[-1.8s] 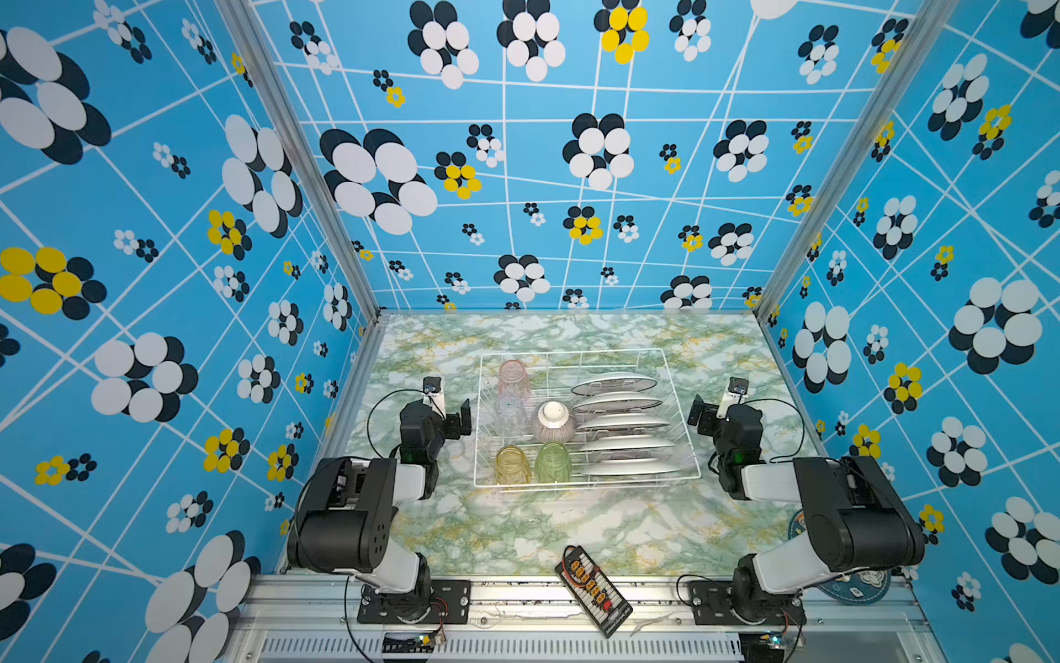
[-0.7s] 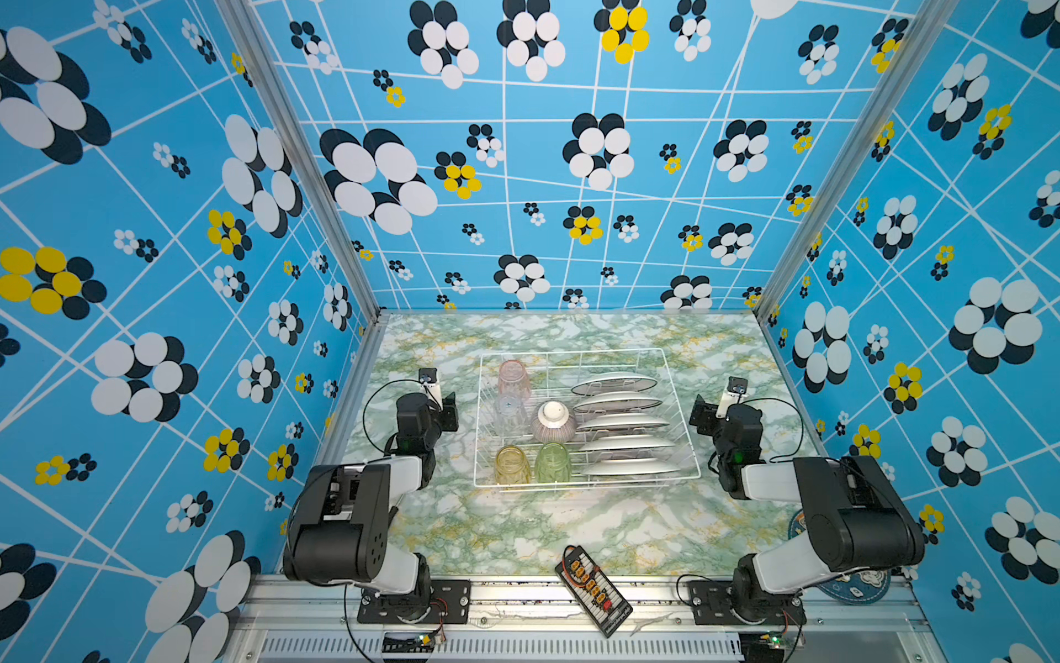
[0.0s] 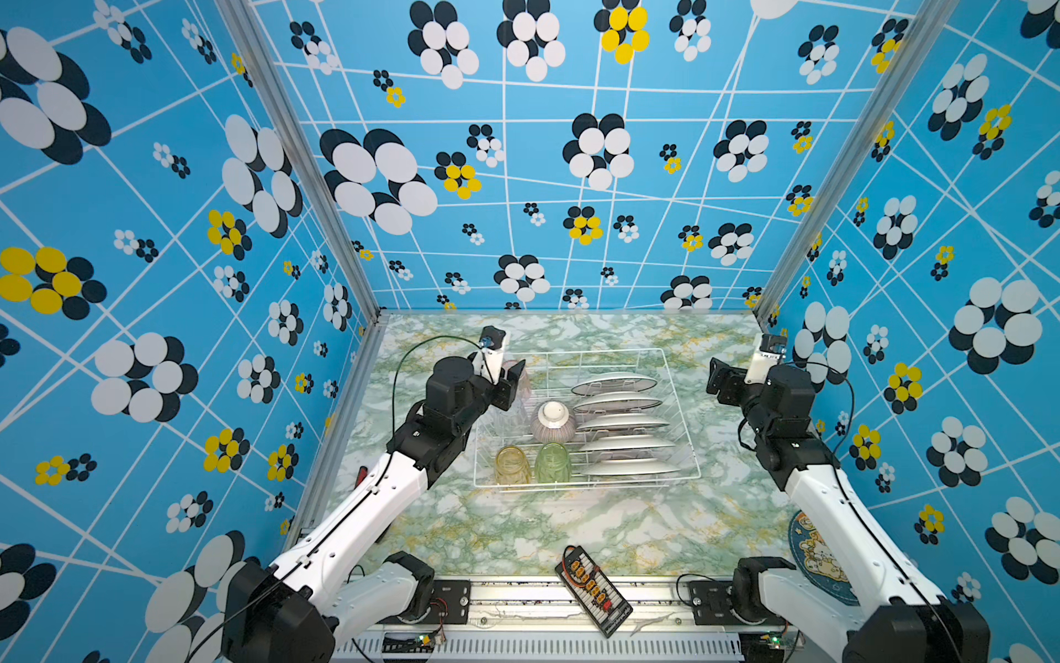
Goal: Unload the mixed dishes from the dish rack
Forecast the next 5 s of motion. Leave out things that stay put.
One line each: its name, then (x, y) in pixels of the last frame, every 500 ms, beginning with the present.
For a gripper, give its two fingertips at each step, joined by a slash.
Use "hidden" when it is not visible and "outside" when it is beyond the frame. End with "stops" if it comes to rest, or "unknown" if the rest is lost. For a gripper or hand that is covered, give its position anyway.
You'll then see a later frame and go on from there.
white plate with dark green emblem: (614, 386) (614, 386) (614, 386) (614, 386) (614, 386) (614, 386) (614, 382) (616, 378) (617, 375) (622, 340) (614, 339)
robot's left gripper: (503, 351)/(524, 362) (576, 323)/(593, 339) (622, 352)/(630, 373) (621, 358)/(625, 378) (622, 364)/(624, 383) (617, 370)/(619, 381) (616, 361)/(616, 365) (616, 355)/(616, 358) (617, 360)/(618, 363) (606, 322)/(607, 325) (573, 320)/(575, 321)
robot's right gripper: (713, 361)/(753, 367) (707, 378)/(745, 385) (690, 385)/(727, 389) (683, 385)/(719, 390) (685, 383)/(722, 388) (687, 383)/(724, 388) (688, 384)/(725, 390) (689, 387)/(726, 393) (690, 387)/(726, 394) (687, 385)/(721, 392) (656, 372)/(670, 376)

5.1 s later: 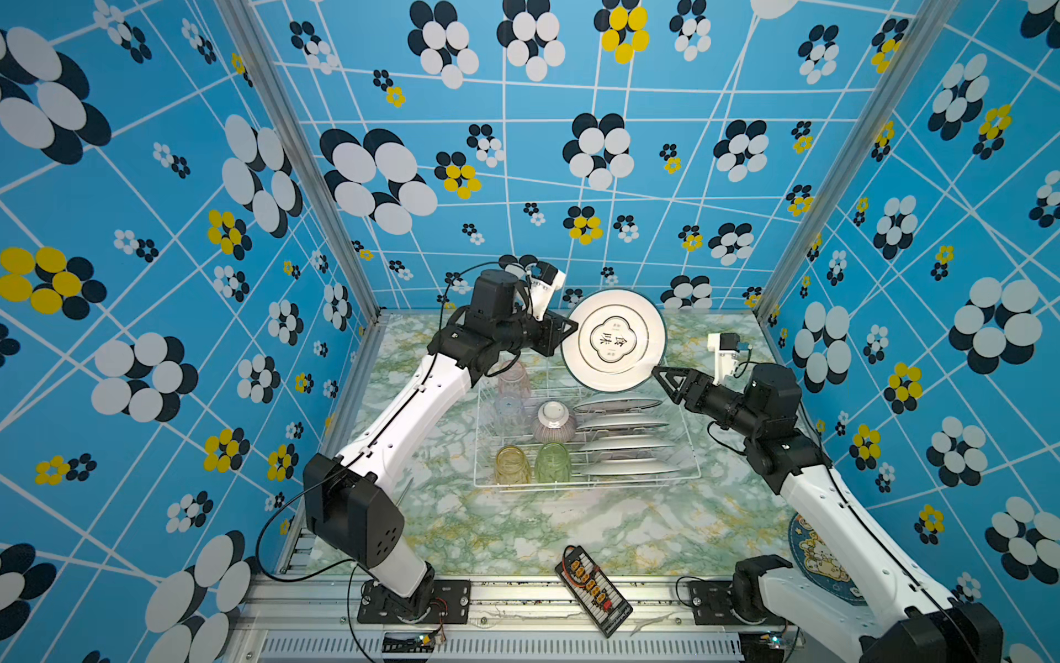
white plate with dark green emblem: (613, 340) (656, 351) (700, 362) (744, 373) (720, 386) (713, 391) stops
robot's left gripper: (576, 325)/(578, 326) (590, 334)/(591, 334) (552, 360)/(564, 365) (558, 382)/(571, 392) (581, 394)/(593, 407) (590, 386)/(602, 401) (589, 391)/(600, 405) (601, 390)/(612, 407) (617, 388)/(625, 406) (618, 389)/(622, 399) (618, 378)/(619, 380)
robot's right gripper: (654, 370)/(666, 374) (656, 360)/(657, 360) (714, 360)/(715, 361) (763, 392)/(764, 394) (734, 404)/(735, 406) (724, 406)/(727, 412) (725, 413)/(733, 427) (736, 407)/(753, 427) (743, 399)/(763, 418) stops

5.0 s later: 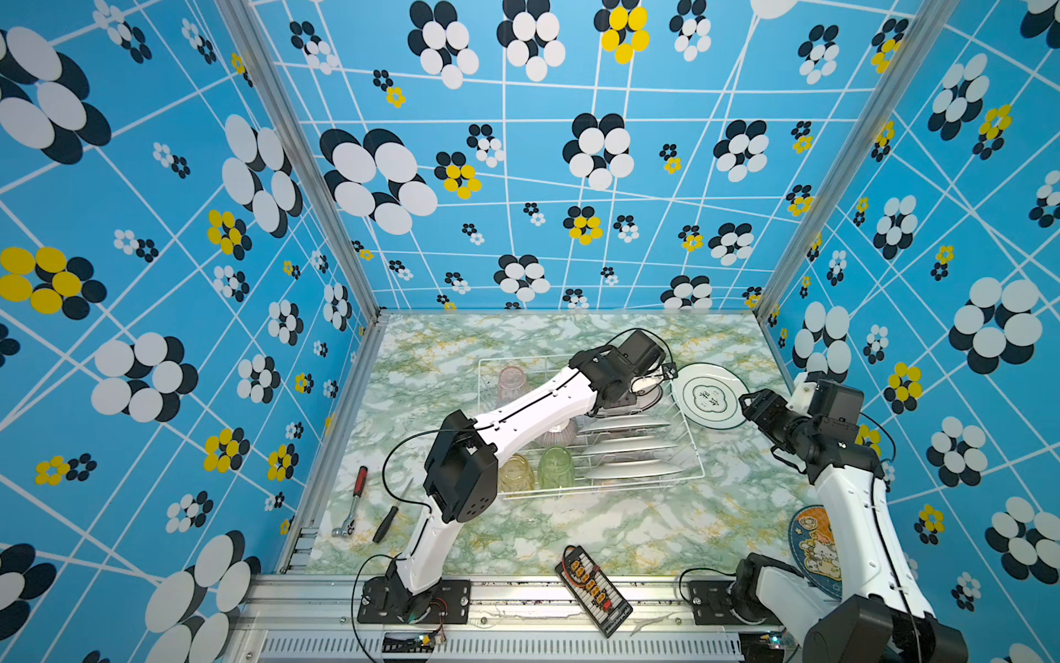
white plate with red characters: (619, 398) (624, 402) (624, 355) (628, 351) (639, 355) (647, 355) (695, 331) (736, 355) (732, 377) (719, 391) (714, 395)
robot's left gripper: (618, 378)/(619, 380) (623, 385)/(624, 387) (612, 339)/(614, 341) (587, 342)/(589, 342) (605, 348)/(606, 348) (606, 347)/(609, 348) (572, 360)/(582, 364) (550, 381)/(560, 387) (552, 382)/(563, 390) (560, 381)/(571, 389) (561, 385)/(572, 393)
robot's right gripper: (741, 398)/(761, 417) (728, 400)/(749, 417) (711, 388)/(727, 401) (682, 376)/(688, 380) (676, 369)/(678, 371) (676, 371)/(676, 371) (711, 355)/(711, 356) (769, 378)/(769, 379) (748, 404)/(748, 405) (736, 412)/(736, 414) (731, 414)/(731, 417)

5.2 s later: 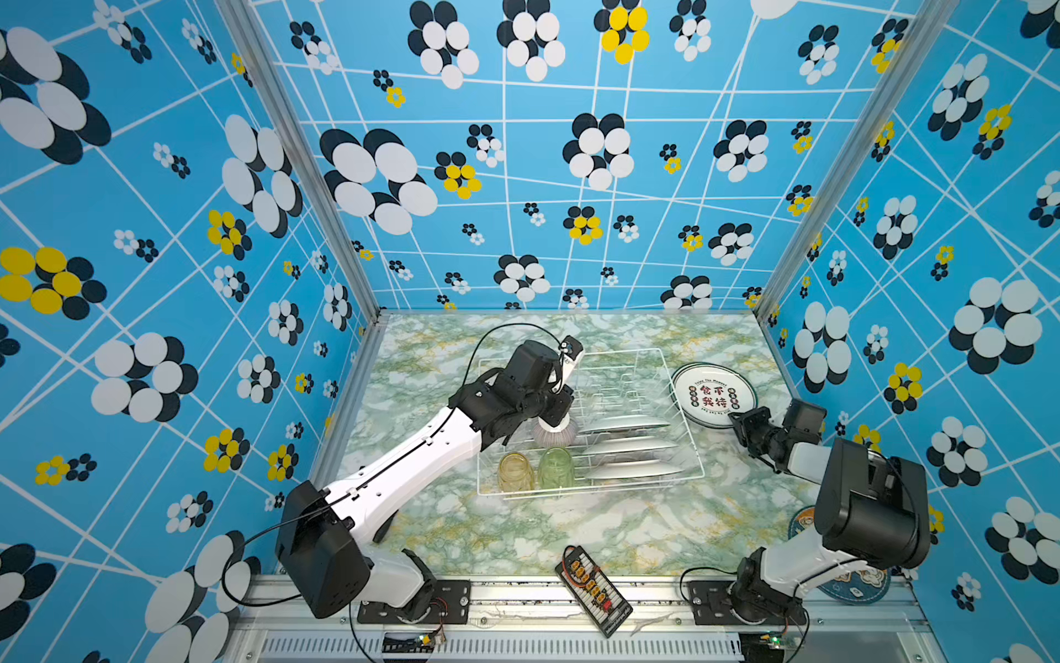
plate with orange sunburst: (623, 426) (623, 426) (623, 426) (623, 426) (623, 426) (623, 425) (624, 422) (626, 419) (628, 426) (626, 403) (626, 375)
robot's left gripper: (561, 385)/(571, 393) (559, 388)/(569, 396) (584, 410)/(593, 422) (626, 423)/(632, 437) (630, 414)/(634, 428) (628, 411)/(631, 422) (628, 406)/(629, 412) (626, 398)/(627, 400) (628, 401)/(628, 403) (626, 367)/(627, 370) (576, 334)/(578, 335)
robot's right gripper: (730, 414)/(731, 420) (731, 415)/(737, 430) (749, 408)/(762, 425) (728, 406)/(744, 419) (727, 405)/(744, 418) (725, 407)/(741, 420) (724, 408)/(740, 421) (725, 408)/(741, 421) (725, 407)/(741, 420) (721, 403)/(737, 416) (692, 390)/(701, 396)

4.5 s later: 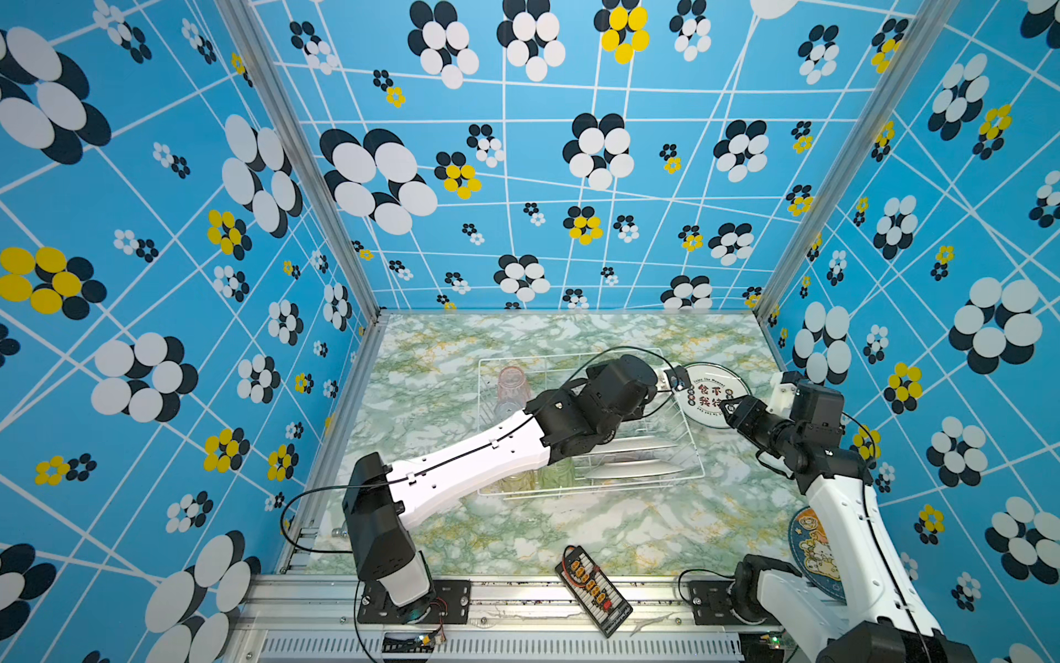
plate with orange sunburst: (626, 403) (626, 375) (631, 353) (653, 352) (676, 350) (694, 357) (707, 376) (720, 394) stops
robot's left gripper: (626, 367)/(627, 370) (576, 334)/(578, 335) (590, 341)/(592, 341) (600, 352)/(602, 352) (580, 350)/(611, 359) (553, 361)/(590, 386) (556, 382)/(590, 416) (567, 390)/(597, 426) (576, 394)/(606, 431) stops
robot's right gripper: (721, 403)/(737, 416) (692, 390)/(701, 396) (674, 375)/(678, 378) (666, 373)/(667, 373) (674, 372)/(674, 372) (737, 372)/(738, 373) (743, 401)/(744, 402) (741, 412)/(741, 413) (735, 412)/(736, 413) (733, 420)/(739, 430) (737, 411)/(755, 431)

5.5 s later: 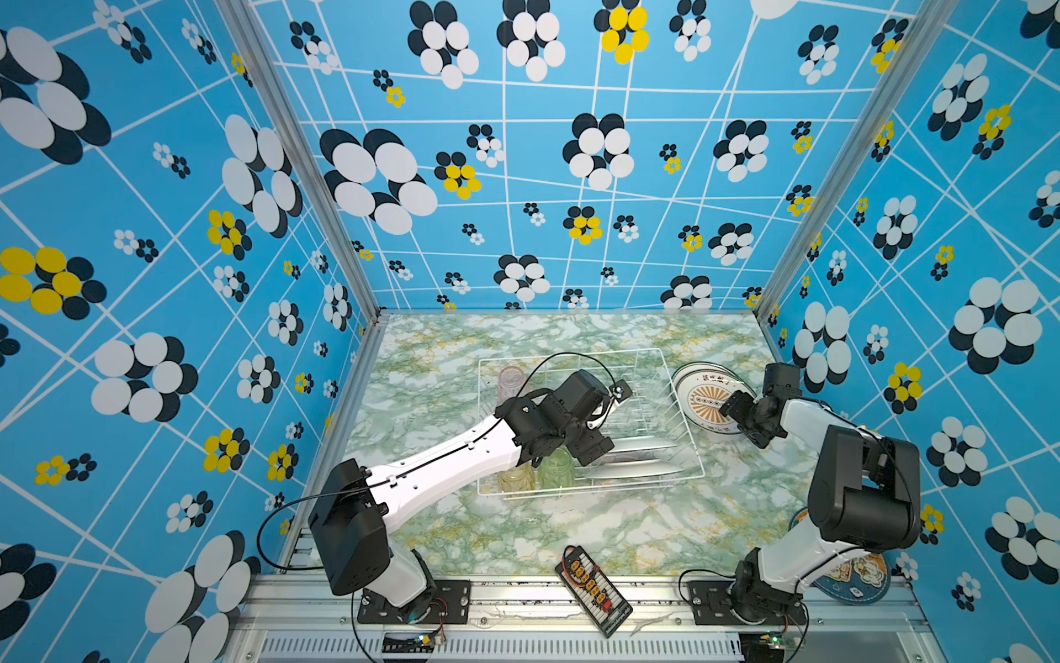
white plate with red characters: (628, 446) (628, 446) (628, 446) (628, 446) (628, 446) (628, 445) (629, 443) (631, 443) (629, 421) (626, 399) (601, 358)
robot's left gripper: (578, 400)/(604, 440) (580, 401)/(603, 442) (584, 400)/(608, 441) (615, 409)/(630, 449) (626, 417)/(636, 456) (629, 429)/(633, 447) (628, 421)/(628, 422) (628, 422)/(629, 425) (628, 421)/(629, 423) (614, 387)/(615, 389) (574, 348)/(575, 349)
robot's right gripper: (722, 410)/(746, 432) (715, 406)/(740, 426) (728, 397)/(755, 419) (723, 392)/(753, 411) (723, 394)/(753, 413) (721, 399)/(750, 418) (721, 399)/(750, 417) (719, 400)/(748, 418) (718, 399)/(746, 418) (714, 394)/(739, 410) (687, 387)/(698, 390)

